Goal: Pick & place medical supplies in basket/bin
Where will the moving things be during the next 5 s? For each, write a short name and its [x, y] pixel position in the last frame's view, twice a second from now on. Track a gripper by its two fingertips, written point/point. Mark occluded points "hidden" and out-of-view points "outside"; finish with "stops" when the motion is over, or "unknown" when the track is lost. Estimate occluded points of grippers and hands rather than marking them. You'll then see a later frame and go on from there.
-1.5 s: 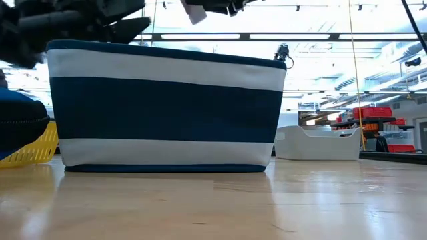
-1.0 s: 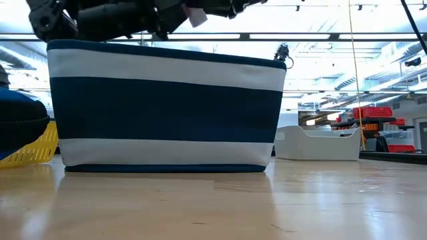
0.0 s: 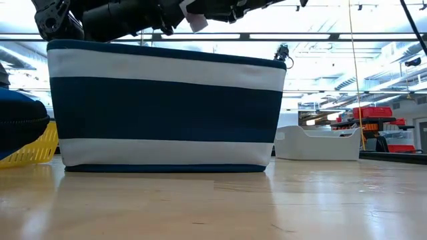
navy and white striped fabric basket: [165, 109] [165, 109] [165, 109] [165, 109] [165, 109] [165, 109] [139, 106] [122, 105] [122, 105] [122, 105] [132, 106]
small white packet: [193, 15] [194, 16] [194, 17] [187, 20] [153, 34] [119, 48] hidden [75, 28] hidden hidden hidden
robot's left gripper: outside outside outside outside [177, 15]/[176, 9] [137, 43]/[134, 38] [102, 65]/[94, 60] [85, 23]/[73, 15] [43, 70]/[25, 64] [35, 106]/[13, 103] [51, 99]/[12, 91]
robot's right gripper: outside/[188, 4] outside/[188, 2] outside/[188, 2] [193, 21]/[197, 23] [219, 59]/[219, 60] [240, 55]/[238, 58] [262, 59]/[258, 63] [265, 61]/[260, 65] stops

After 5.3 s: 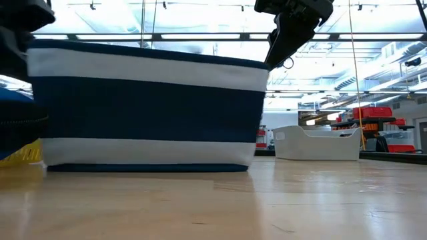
navy and white striped fabric basket: [147, 108] [197, 111] [244, 114] [250, 115] stops
robot's left gripper: [77, 90]/[53, 86] [117, 83]/[101, 80] [160, 80]/[150, 78] [181, 26]/[173, 15] [167, 20]/[157, 10] [152, 11]/[143, 1] outside [118, 33]/[109, 24] [118, 38]/[110, 29] [117, 38]/[106, 27] [118, 41]/[106, 31]
robot's right gripper: [266, 61]/[262, 66] [268, 63]/[264, 67] [267, 64]/[262, 67] [218, 17]/[215, 24] outside outside/[287, 7] outside/[286, 8] [293, 3]/[286, 17] outside/[289, 11] [309, 27]/[300, 38] [308, 30]/[299, 42]

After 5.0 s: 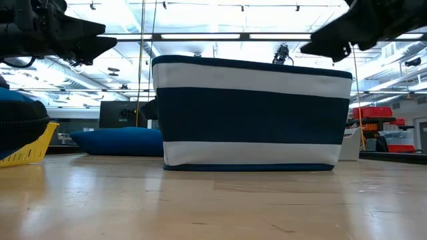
navy and white striped fabric basket: [250, 115] [250, 115] [250, 115] [250, 115] [250, 115] [243, 116] [238, 117] stops
light blue patterned hospital gown: hidden hidden hidden hidden [410, 151] [378, 145] [356, 141] [355, 140] stops
robot's right gripper: [308, 30]/[299, 42] [369, 21]/[347, 51] outside outside outside [341, 157]/[341, 157] [379, 52]/[378, 52] outside outside outside/[426, 81] outside/[399, 84]

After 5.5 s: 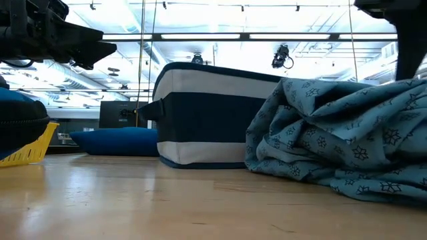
light blue patterned hospital gown: [354, 138] [360, 135] [387, 130] [387, 131] [387, 132] [387, 133] [390, 131] [381, 137] [360, 141] [347, 138] [340, 135]
robot's left gripper: [117, 47]/[104, 38] [117, 47]/[104, 38] [117, 47]/[104, 37] [117, 47]/[104, 38] [116, 46]/[102, 36] [116, 46]/[102, 35] [116, 48]/[101, 38] [109, 48]/[86, 34] [112, 48]/[91, 41] [115, 51]/[97, 45] [115, 51]/[97, 45]
robot's right gripper: outside/[391, 85] [426, 99]/[397, 87] outside/[419, 91] outside outside outside outside outside outside outside/[414, 105] outside/[377, 68]

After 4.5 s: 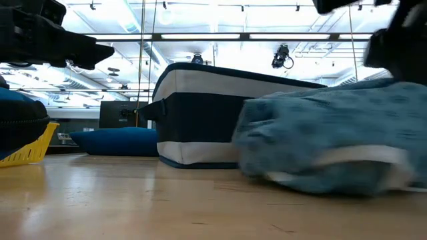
light blue patterned hospital gown: [347, 138] [341, 135] [343, 132] [346, 131] [346, 131] [346, 130] [346, 133] [342, 139] [330, 139] [318, 136] [319, 140]
robot's right gripper: outside/[419, 107] outside/[381, 68] [360, 58]/[323, 96] [341, 78]/[310, 95] [343, 84]/[316, 84] [326, 82]/[313, 72] [426, 87]/[368, 86] outside/[366, 120] [365, 187]/[343, 137] [353, 146]/[350, 139] [378, 174]/[358, 145]

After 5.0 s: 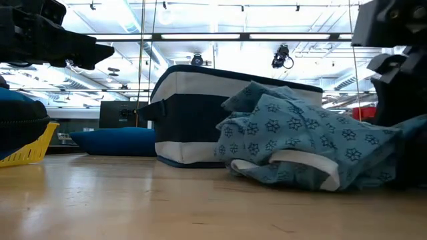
navy and white striped fabric basket: [234, 119] [233, 119] [233, 119] [233, 119] [233, 119] [232, 119] [271, 111] [306, 99] [279, 97] stops
light blue patterned hospital gown: [319, 141] [304, 140] [308, 59] [276, 8] [234, 15] hidden hidden hidden hidden hidden hidden
robot's left gripper: [115, 51]/[97, 44] [115, 51]/[97, 44] [115, 51]/[97, 44] [115, 51]/[97, 44] [115, 51]/[97, 44] [115, 51]/[97, 44] [115, 51]/[97, 44] [115, 51]/[97, 44] [115, 51]/[97, 44] [119, 51]/[111, 53] [118, 52]/[108, 41]
robot's right gripper: [376, 177]/[357, 147] [349, 172]/[348, 170] outside outside [240, 34]/[240, 33] [219, 102]/[219, 101] [274, 144]/[269, 141] [353, 167]/[330, 156] [276, 44]/[269, 50] [281, 5]/[273, 16] outside/[277, 5]

